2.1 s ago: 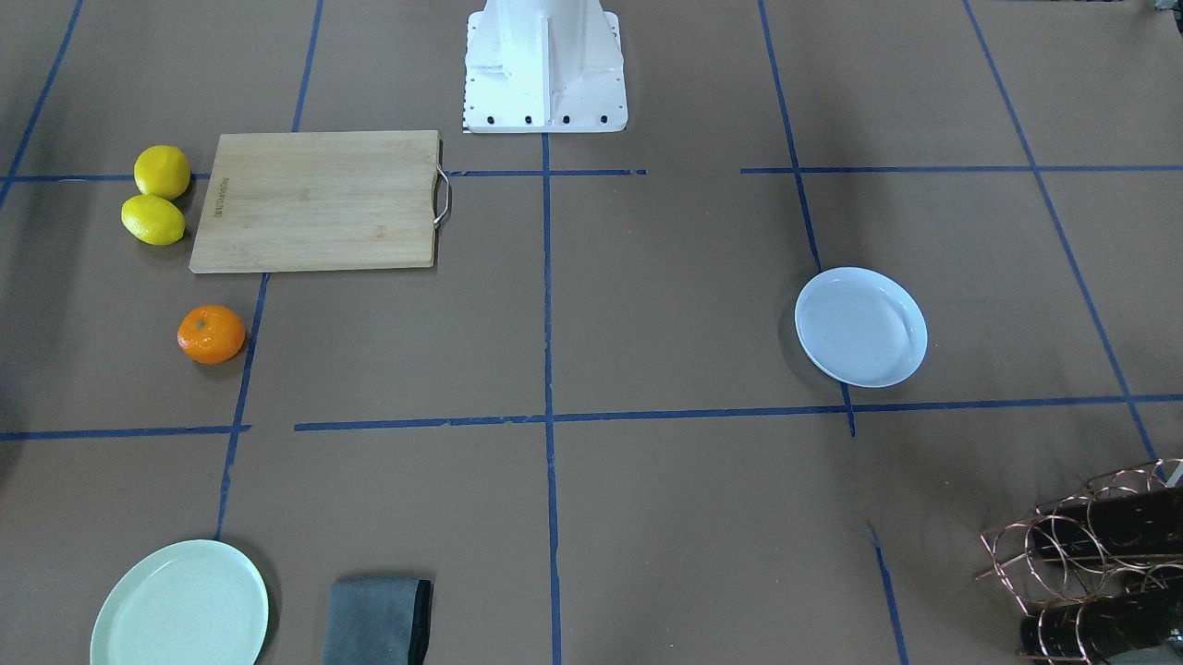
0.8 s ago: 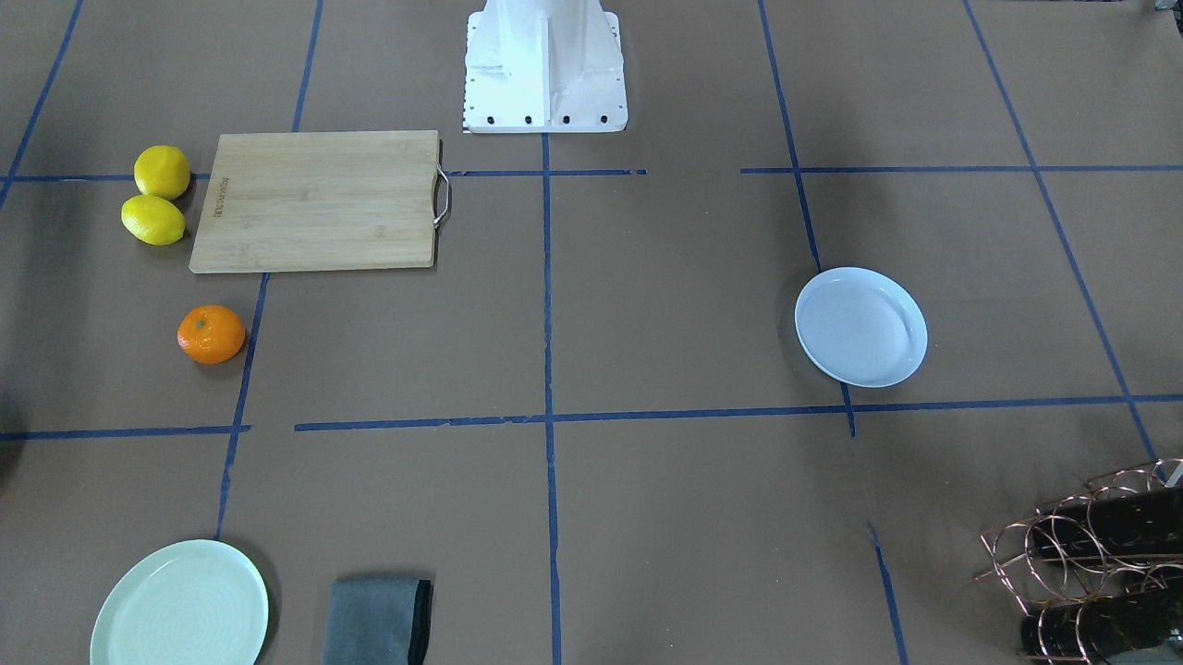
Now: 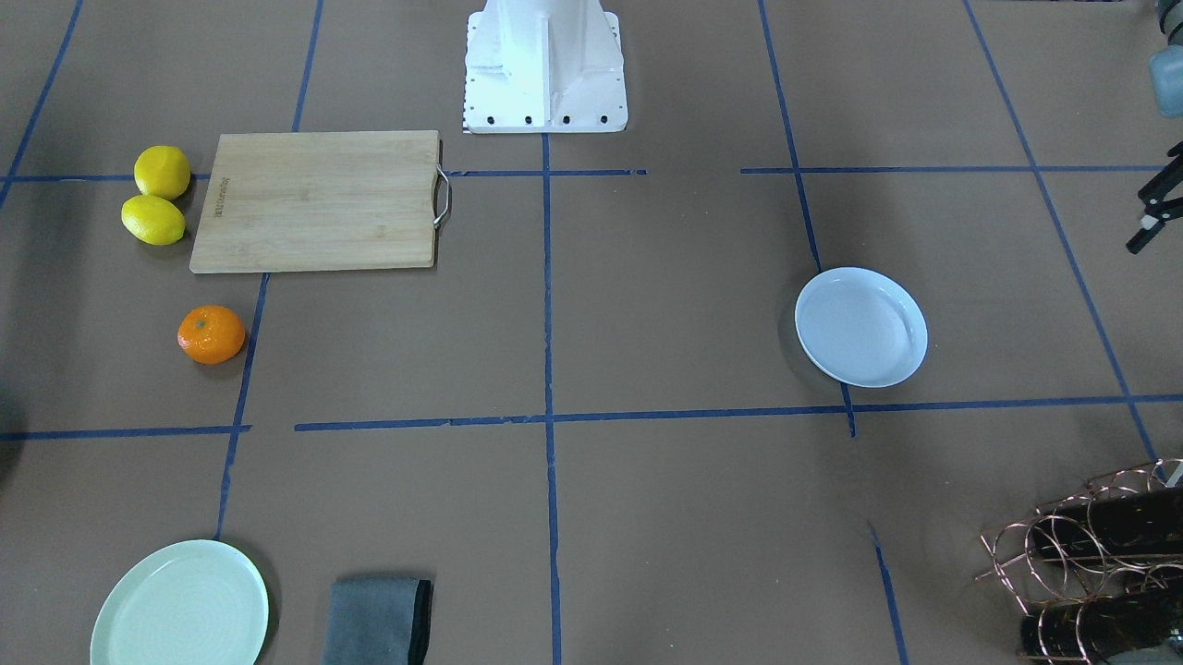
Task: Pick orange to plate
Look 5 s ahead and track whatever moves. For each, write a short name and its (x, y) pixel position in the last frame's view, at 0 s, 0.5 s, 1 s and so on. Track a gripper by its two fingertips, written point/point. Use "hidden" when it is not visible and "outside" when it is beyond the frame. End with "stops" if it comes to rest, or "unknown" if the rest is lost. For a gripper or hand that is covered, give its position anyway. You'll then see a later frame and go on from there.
pale blue plate: (860, 327) (860, 327) (860, 327) (860, 327) (860, 327) (859, 327) (840, 316) (771, 319) (676, 329) (581, 340) (546, 344)
robot's left gripper: outside/(1136, 255) (1050, 323)/(985, 301) (979, 333)/(921, 322) (960, 337)/(910, 330) (939, 341)/(906, 336) (928, 341)/(901, 337) (909, 337)/(908, 337) (848, 319)/(847, 319) (716, 346)/(714, 345) (619, 345)/(618, 345) (611, 343)/(608, 343)

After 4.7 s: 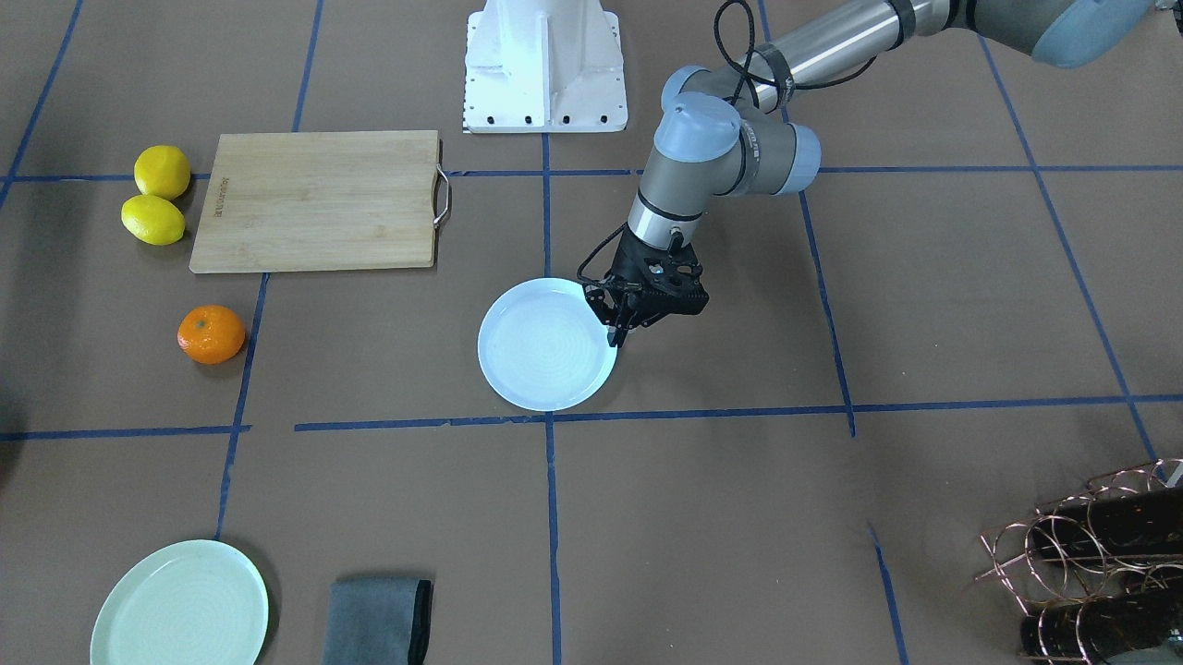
robot's left gripper: (613, 345)/(611, 345) (613, 342)/(604, 341) (690, 330)/(633, 320) (929, 323)/(851, 299) outside/(1147, 274) outside outside stops
robot's right gripper: outside outside outside outside outside outside (89, 309)/(0, 335) (210, 325)/(132, 343) (234, 345)/(160, 363) (247, 342)/(175, 360) (245, 340)/(174, 357)

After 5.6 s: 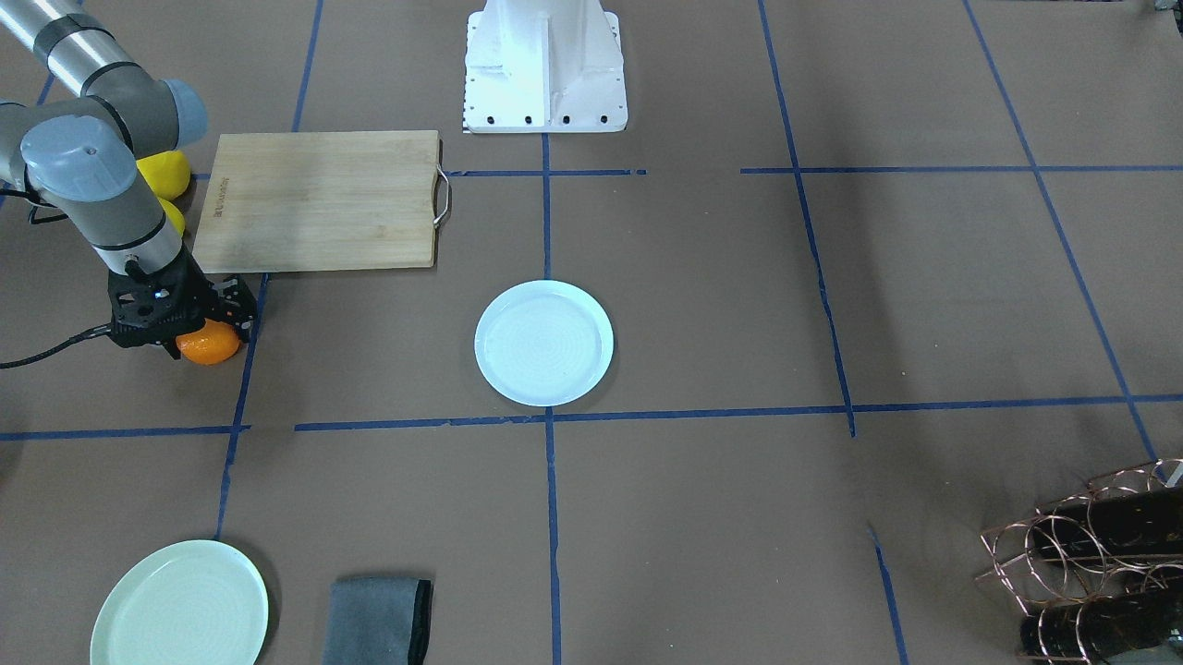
orange: (209, 336) (297, 323) (385, 311) (474, 324) (549, 335) stops
robot's right gripper: (246, 342)/(179, 357) (273, 330)/(214, 347) (422, 318)/(363, 331) (555, 346)/(498, 350) (576, 349)/(522, 350) (576, 351)/(518, 352) (582, 339)/(512, 342) (487, 342)/(407, 356) (214, 389)/(114, 425) outside outside

